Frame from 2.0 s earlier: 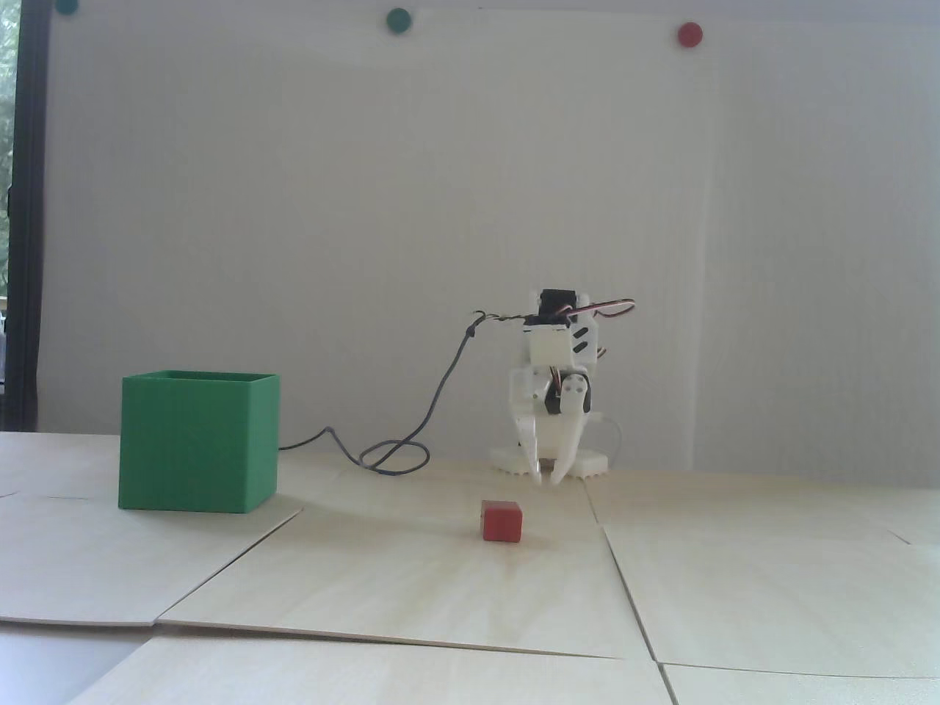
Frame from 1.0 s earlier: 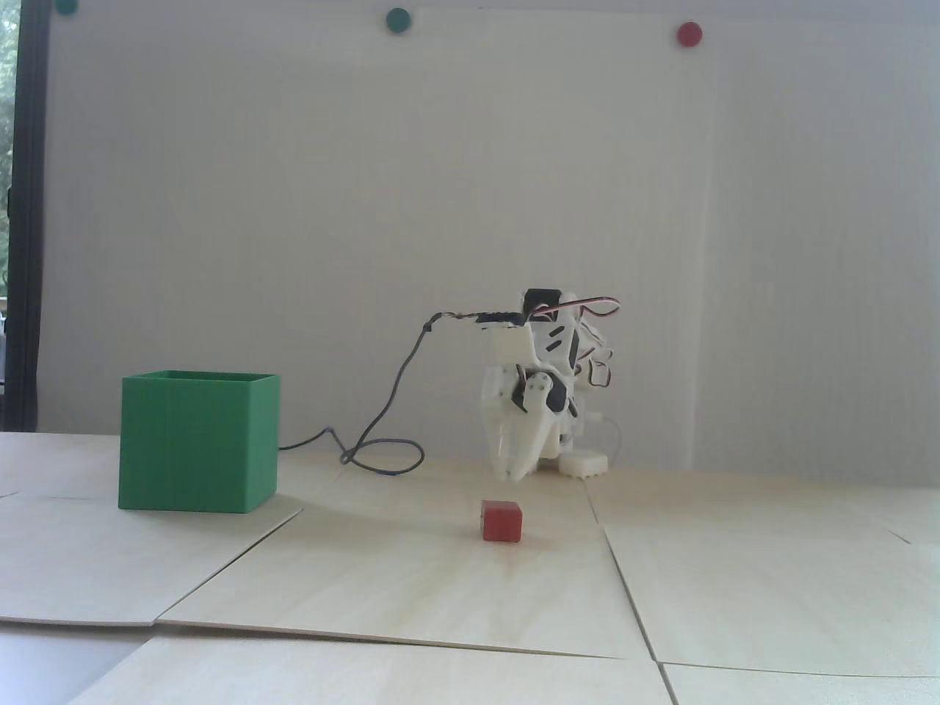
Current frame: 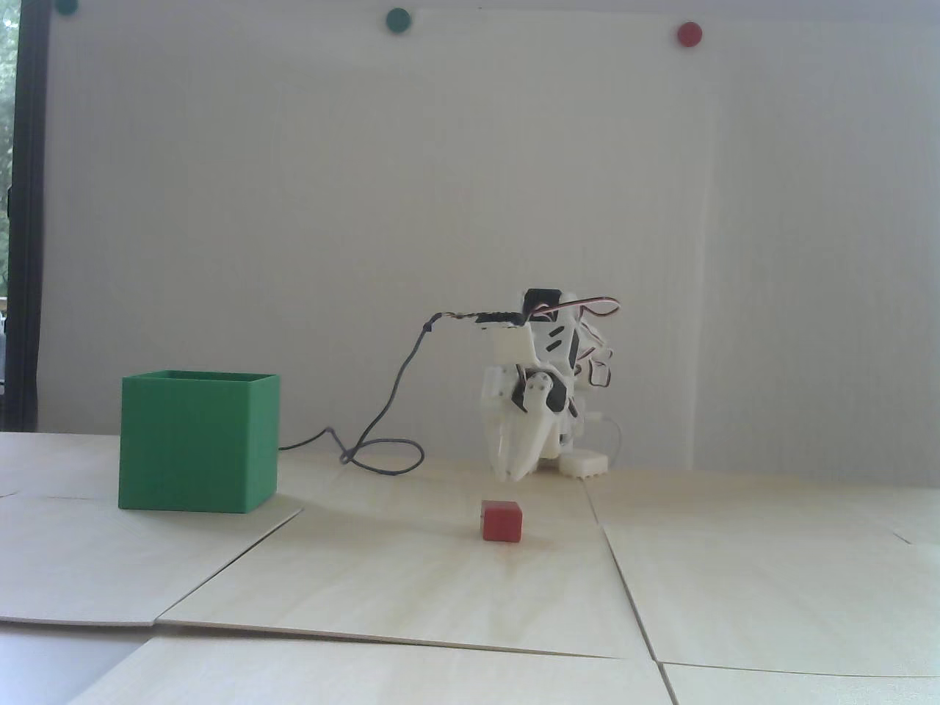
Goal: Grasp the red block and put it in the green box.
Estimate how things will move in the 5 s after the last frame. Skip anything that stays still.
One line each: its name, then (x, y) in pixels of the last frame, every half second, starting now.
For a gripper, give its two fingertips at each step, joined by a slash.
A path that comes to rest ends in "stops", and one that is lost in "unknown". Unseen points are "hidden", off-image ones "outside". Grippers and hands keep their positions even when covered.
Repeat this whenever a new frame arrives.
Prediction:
gripper: (511, 473)/(511, 473) (511, 473)/(511, 473) (511, 474)/(511, 474) (531, 417)/(538, 417) (545, 369)/(554, 369) (548, 383)/(558, 382) (567, 424)/(578, 424) (570, 470)/(598, 472) (541, 457)/(568, 458) (520, 456)/(548, 457) (518, 481)/(546, 483)

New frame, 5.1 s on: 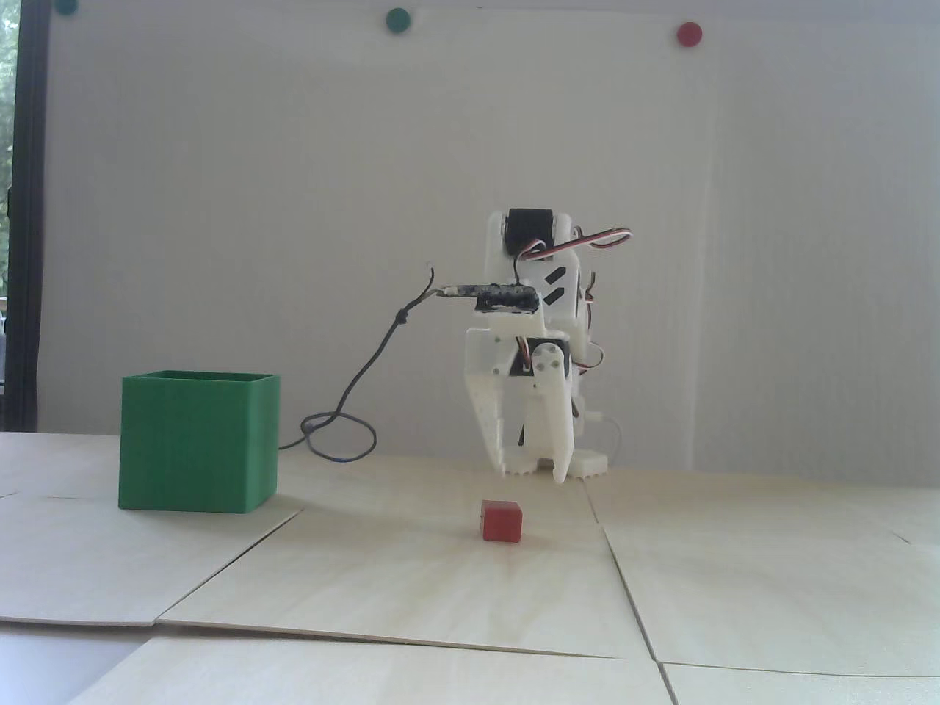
gripper: (519, 476)/(546, 478) (519, 475)/(547, 477) (519, 485)/(547, 487) (503, 483)/(530, 485) (503, 483)/(531, 485) (491, 483)/(518, 486) (499, 486)/(527, 488) (505, 474)/(534, 476) (505, 474)/(534, 476) (504, 490)/(532, 492) (503, 499)/(532, 502)

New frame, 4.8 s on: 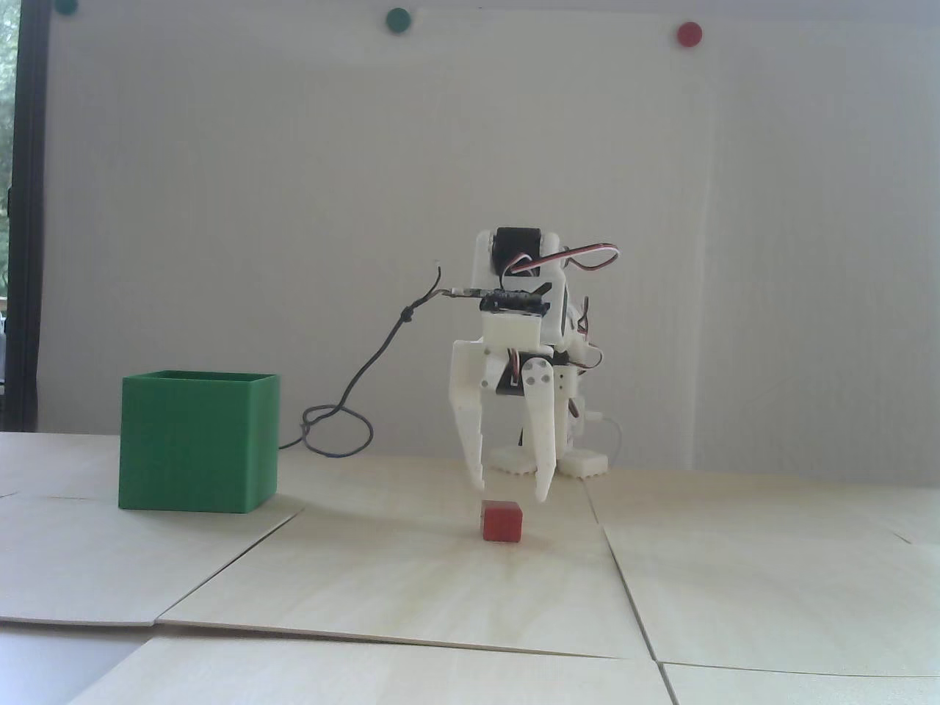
red block: (501, 521) (501, 521) (444, 442) (374, 343) (305, 267) (239, 281) (170, 300) (179, 312) (198, 333) hidden hidden
gripper: (503, 490)/(532, 492) (503, 525)/(532, 528) (503, 525)/(517, 526) (442, 393)/(456, 394) (288, 276)/(297, 277) (246, 277)/(253, 278) (170, 296)/(176, 296) (190, 320)/(195, 321) (200, 335)/(207, 336) (203, 325)/(220, 328) (336, 251)/(336, 251)

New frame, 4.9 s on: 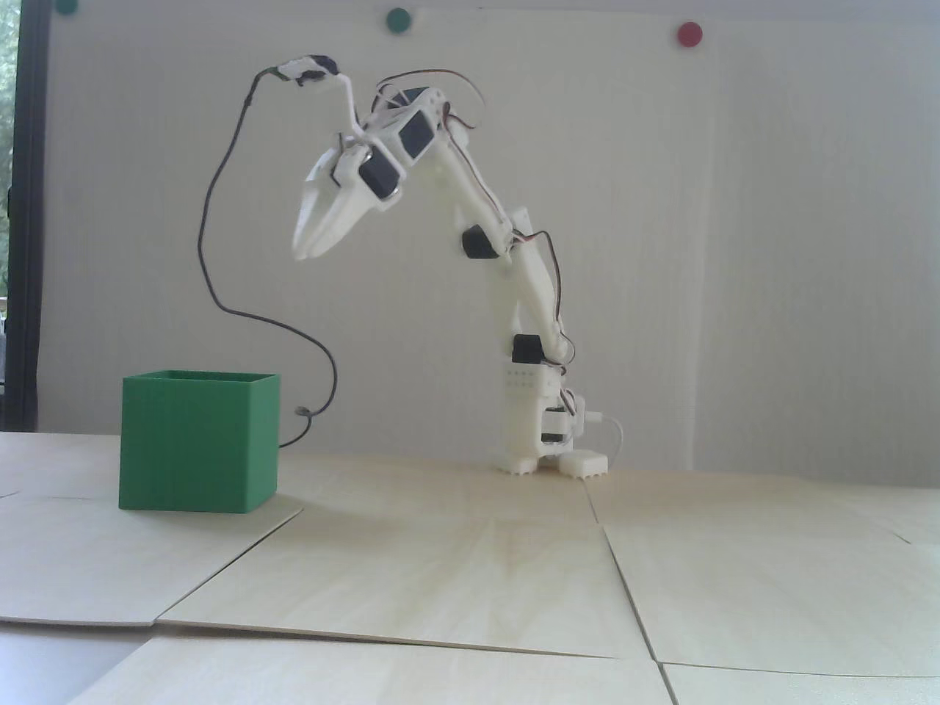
gripper: (294, 250)/(297, 250) (422, 295)/(422, 295) (488, 407)/(489, 407) (499, 468)/(499, 468) (519, 480)/(519, 480) stops

